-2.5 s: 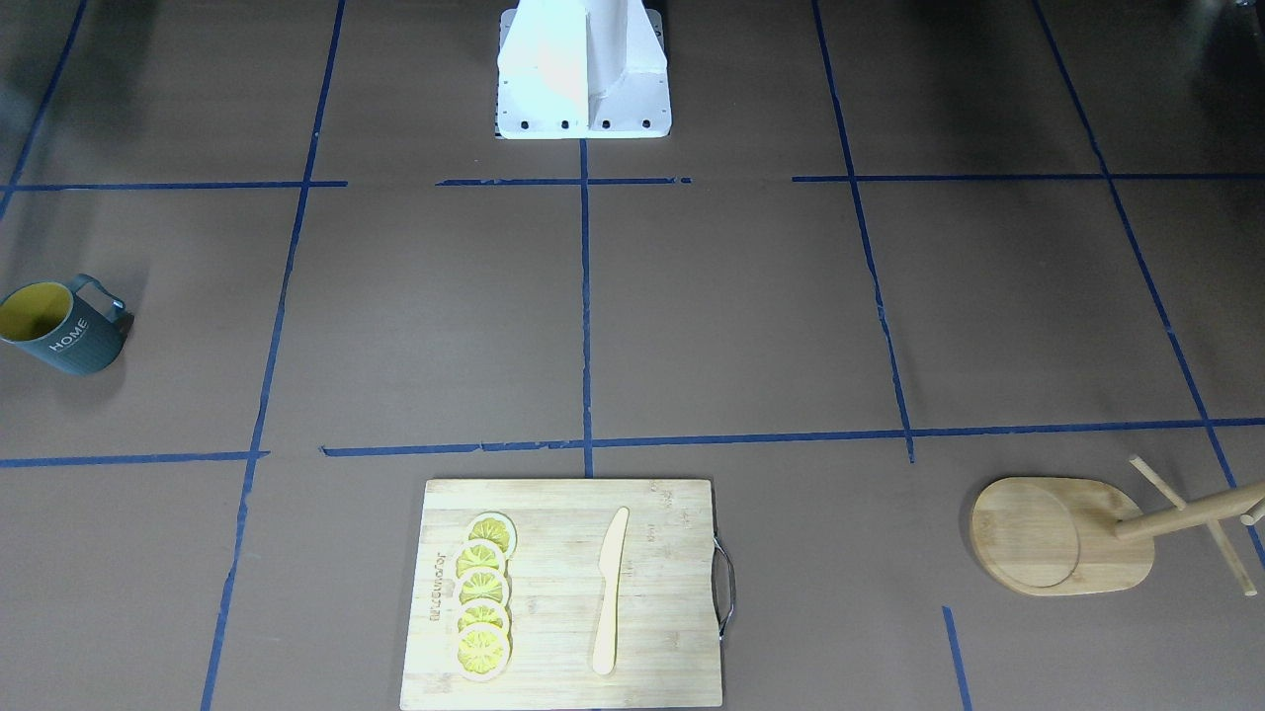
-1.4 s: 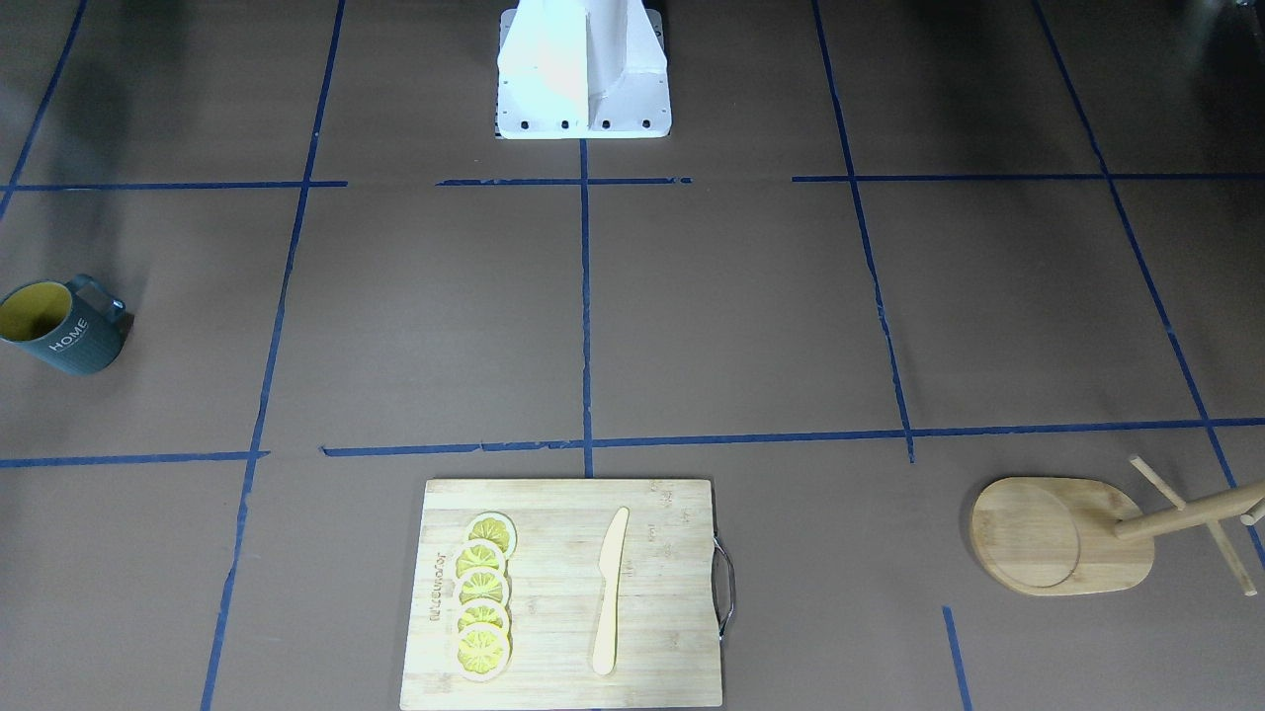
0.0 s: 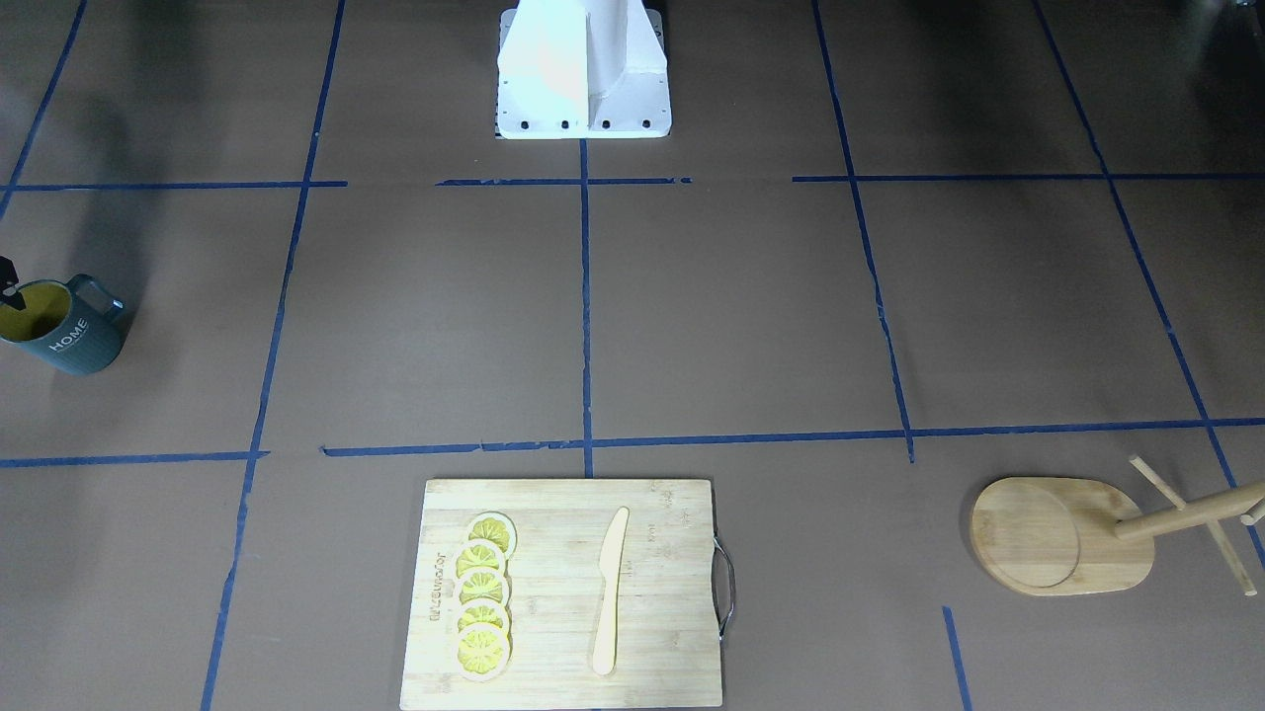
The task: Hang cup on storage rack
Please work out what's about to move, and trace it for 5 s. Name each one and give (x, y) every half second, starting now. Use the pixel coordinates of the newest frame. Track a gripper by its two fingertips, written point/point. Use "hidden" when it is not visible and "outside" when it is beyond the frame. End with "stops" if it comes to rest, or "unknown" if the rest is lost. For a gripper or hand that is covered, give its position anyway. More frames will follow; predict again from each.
blue mug with yellow interior: (63, 326) (63, 326) (63, 326) (63, 326) (63, 326) (65, 329) (105, 332) (197, 329) (342, 319) (486, 309) (548, 302)
robot's right gripper: (20, 300)/outside (36, 308)/outside (37, 332)/outside (33, 326)/outside (37, 333)/outside (27, 343)/(23, 345) (46, 339)/(43, 340) (167, 357)/(164, 358) (334, 351)/(330, 351) (469, 314)/(465, 314) (544, 296)/(541, 296)

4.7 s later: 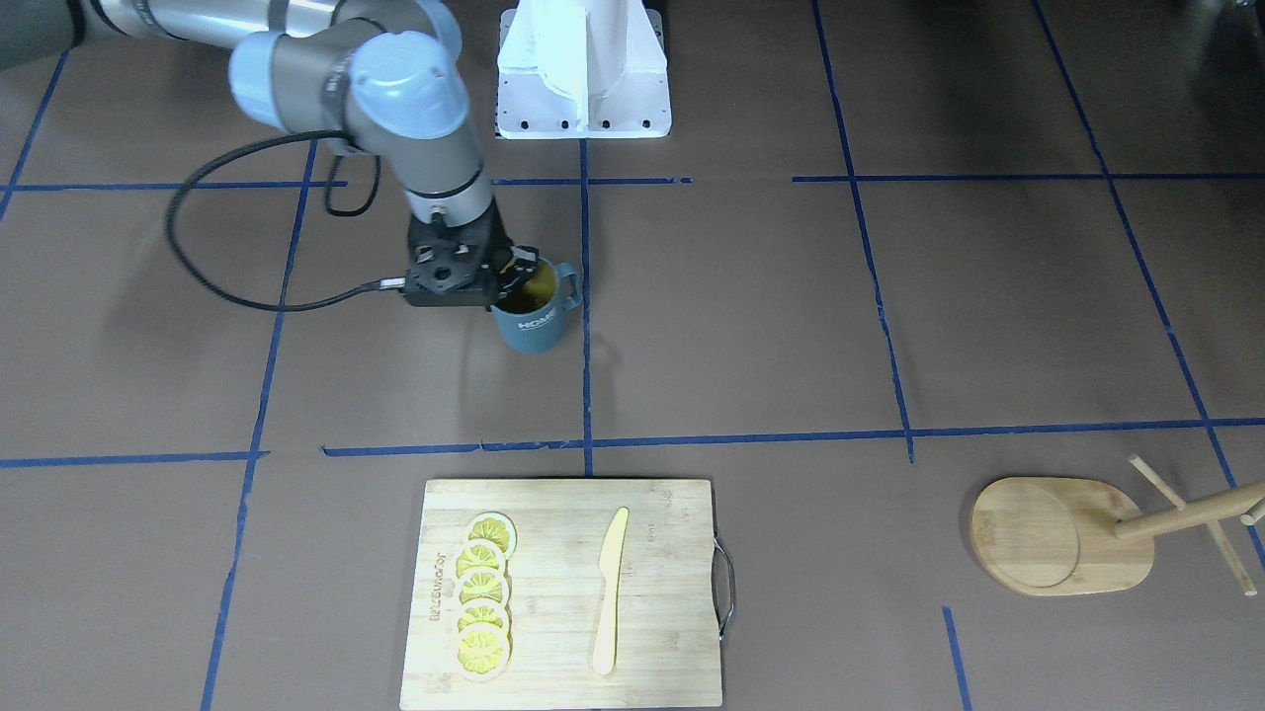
blue mug with yellow interior: (534, 306) (555, 300) (577, 294) (589, 290) stops
robot's left gripper: outside outside outside outside outside outside outside outside outside outside/(1198, 222) (1073, 299)/(1013, 241)
robot's right gripper: (496, 306)/(493, 306) (552, 293)/(549, 293) (564, 287)/(555, 287) (587, 284)/(524, 282) (486, 315)/(403, 315) (273, 365)/(179, 376) (39, 362)/outside outside outside outside outside

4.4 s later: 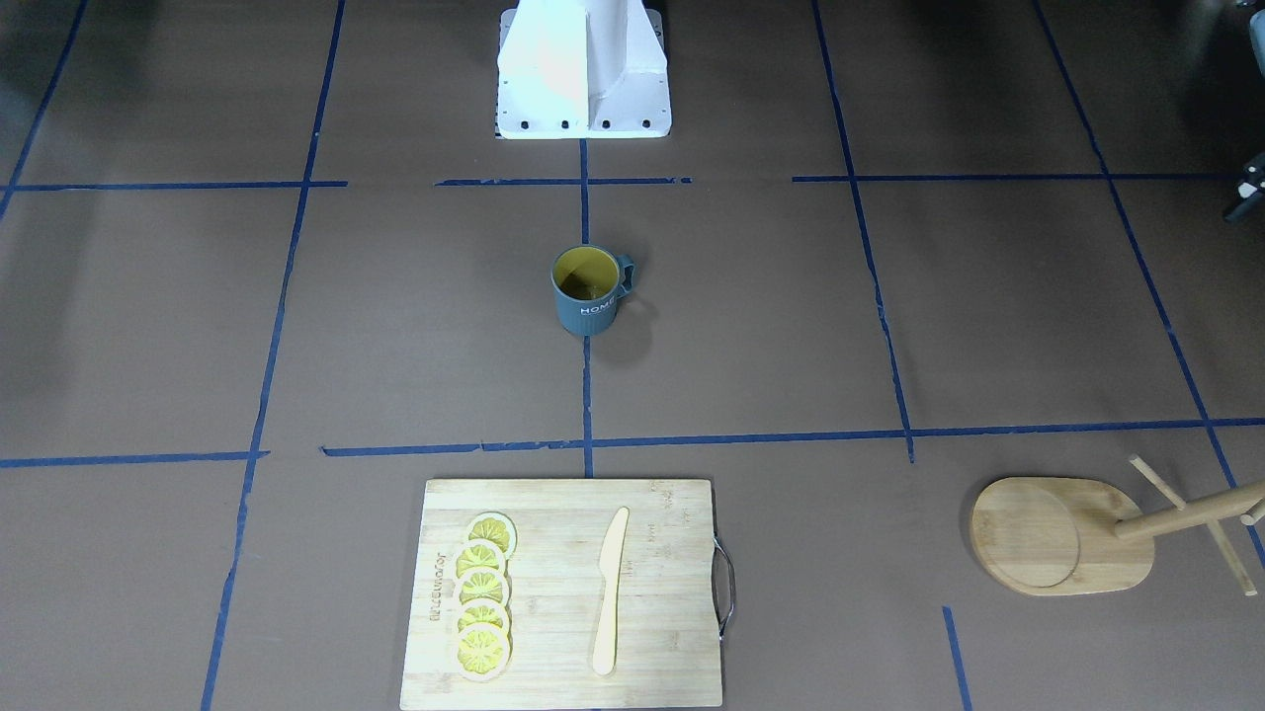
blue mug with yellow interior: (589, 290) (589, 290) (589, 290) (589, 290) (584, 289) (578, 288) (575, 288) (608, 309) (640, 330) (673, 351) (855, 425)
robot's left gripper: outside/(1226, 225) (1118, 291)/(1055, 234) (922, 311)/(871, 254) (728, 286)/(690, 235) (651, 280)/(617, 232) (625, 281)/(593, 235) (605, 275)/(588, 251) (596, 266)/(588, 254) (615, 266)/(604, 254) (686, 308)/(679, 302) (845, 377)/(856, 379)

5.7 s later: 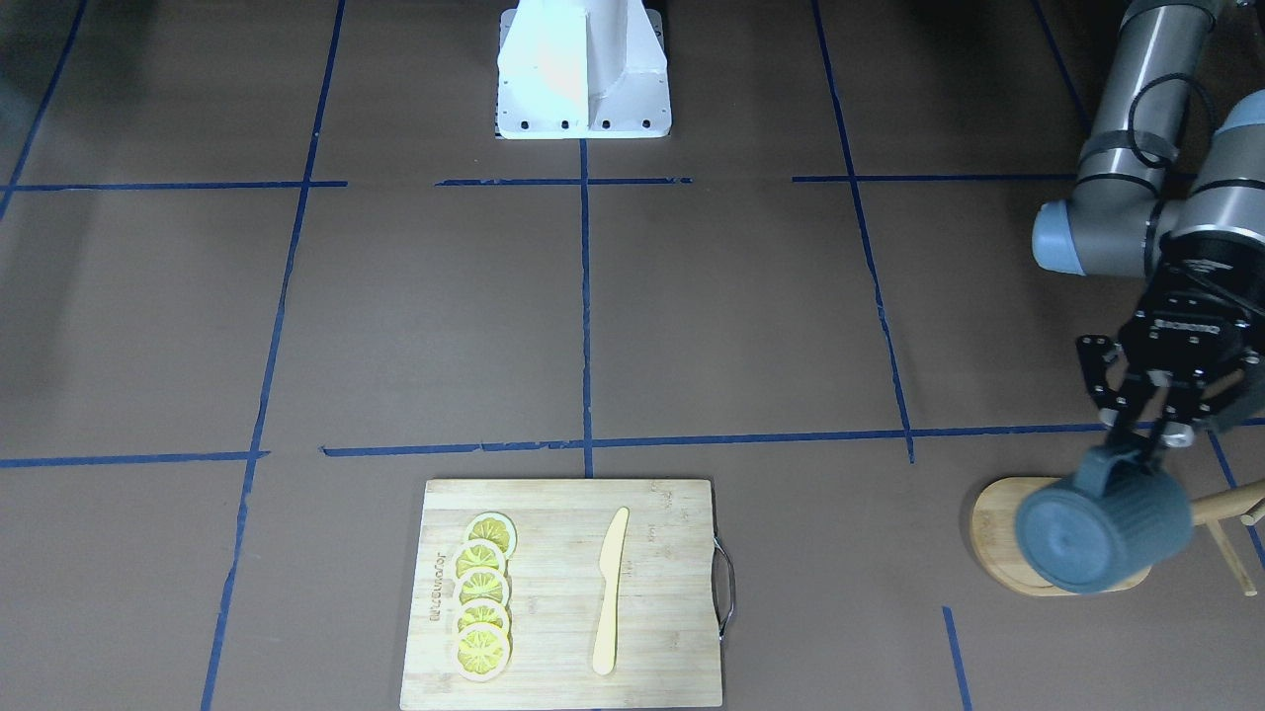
blue mug with yellow interior: (1103, 525) (1187, 545) (1204, 534) (1209, 525) stops
robot's left gripper: (1102, 463)/(1131, 470) (1201, 491)/(1233, 498) (1216, 478)/(1247, 485) (1222, 479)/(1251, 485) (1225, 483)/(1254, 489) (1228, 477)/(1256, 483) (1206, 465)/outside (1190, 376)/outside (1209, 300)/outside (1183, 313)/(1209, 269) (1234, 354)/(1178, 313)

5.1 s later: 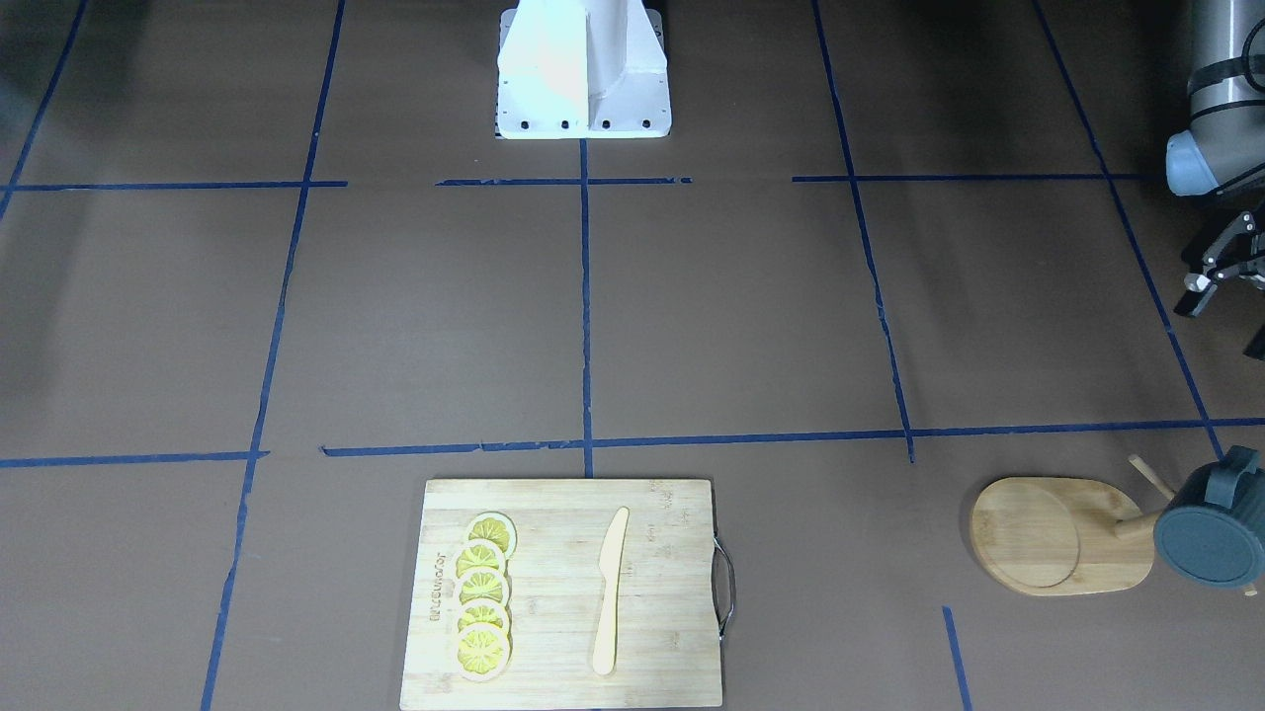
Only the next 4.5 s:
robot's left gripper: (1250, 361)/(1184, 323) outside outside outside outside outside outside outside outside outside

